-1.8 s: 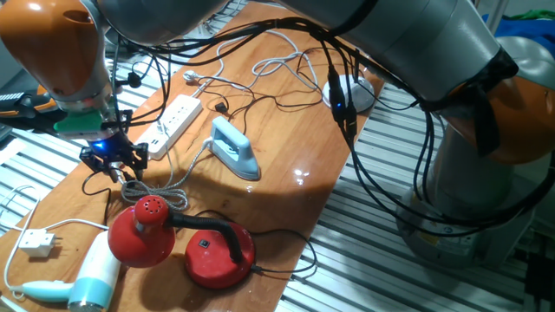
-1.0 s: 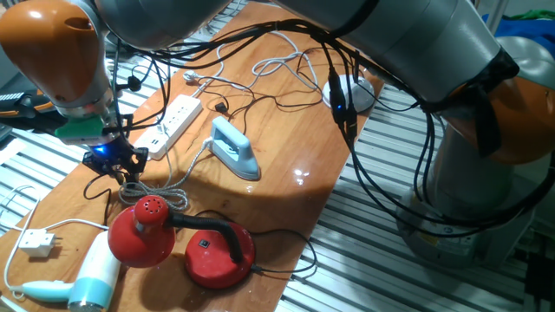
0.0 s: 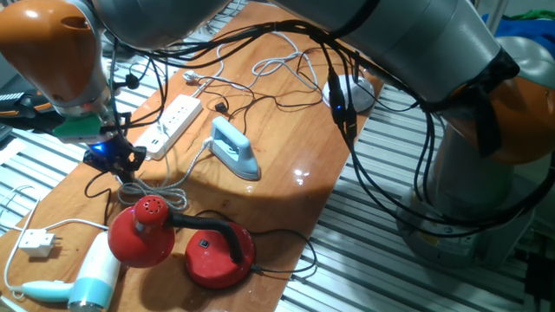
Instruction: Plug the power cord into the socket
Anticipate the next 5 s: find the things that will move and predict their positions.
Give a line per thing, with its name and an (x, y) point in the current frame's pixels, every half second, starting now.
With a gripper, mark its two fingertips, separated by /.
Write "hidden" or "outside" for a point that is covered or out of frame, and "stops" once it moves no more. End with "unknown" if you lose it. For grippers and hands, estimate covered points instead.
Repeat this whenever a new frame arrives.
black power plug: (126, 178) (125, 171) (125, 165) (125, 157) (127, 141) (132, 126) (142, 114) (153, 108) (159, 106) stops
gripper: (123, 176)/(129, 176) (123, 175)/(129, 174) (122, 165)/(128, 164) (120, 154)/(126, 154) (121, 139)/(127, 139) (129, 124)/(134, 124) (140, 112)/(146, 111) (150, 107)/(155, 106) (157, 105)/(162, 104) stops

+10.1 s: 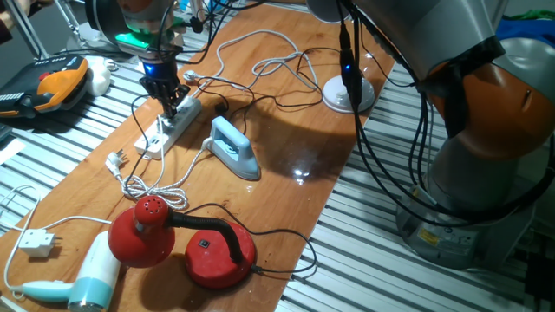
gripper: (167, 111)/(171, 113) (169, 113)/(173, 114) (170, 115)/(174, 116) (170, 116)/(174, 117) (171, 117)/(175, 118) (169, 116)/(179, 120) (159, 105)/(182, 113) (158, 97)/(182, 101) (161, 94)/(182, 95) (169, 90)/(176, 90) (172, 90)/(172, 90)

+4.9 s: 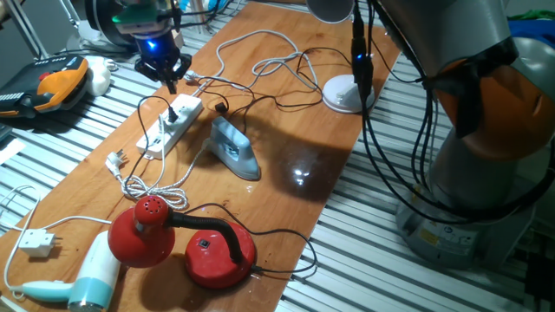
gripper: (172, 90)/(172, 90) (173, 88)/(173, 88) (179, 84)/(179, 84) (179, 84)/(179, 84) (179, 83)/(179, 83) (182, 74)/(182, 74) (194, 71)/(194, 71) (195, 70)/(195, 70) (196, 70)/(196, 70) (199, 65)/(199, 65) (198, 64)/(198, 64)

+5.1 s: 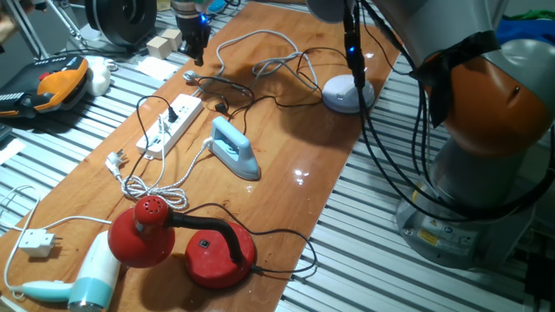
gripper: (197, 64)/(197, 64) (193, 63)/(193, 63) (192, 65)/(192, 65) (189, 66)/(195, 62) (187, 70)/(197, 61) (189, 71)/(195, 66) (188, 73)/(194, 68) stops

